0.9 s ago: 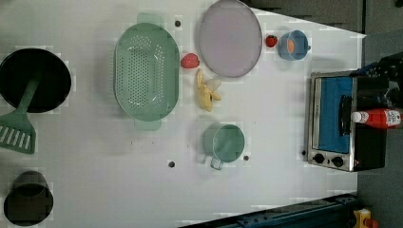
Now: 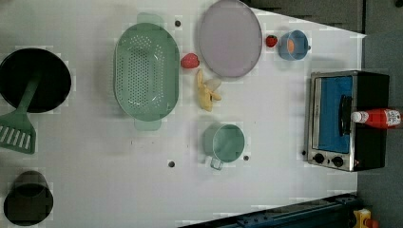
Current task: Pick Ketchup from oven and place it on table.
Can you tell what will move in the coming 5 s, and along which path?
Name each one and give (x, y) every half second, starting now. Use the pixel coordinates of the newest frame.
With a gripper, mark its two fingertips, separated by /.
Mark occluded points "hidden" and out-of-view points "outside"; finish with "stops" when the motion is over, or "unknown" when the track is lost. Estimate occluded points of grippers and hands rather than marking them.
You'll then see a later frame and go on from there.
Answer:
red ketchup bottle: (379, 118) (379, 118) (379, 118) (379, 118) (378, 114) (381, 110) (386, 110) (389, 117) (401, 103) (390, 99) (330, 89)
black robot gripper: outside (387, 114)/(394, 144) outside outside (386, 100)/(385, 123) (389, 100)/(387, 121) (395, 102)/(391, 120) (395, 110)/(392, 129) outside outside (334, 75)/(341, 99)

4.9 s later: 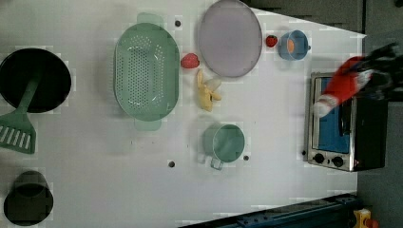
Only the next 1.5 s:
red ketchup bottle: (343, 84) (291, 104) (283, 106) (268, 116)
black robot gripper: (347, 70)/(354, 94) (291, 93)/(302, 112) (283, 97)/(292, 116) (272, 102)/(284, 123)

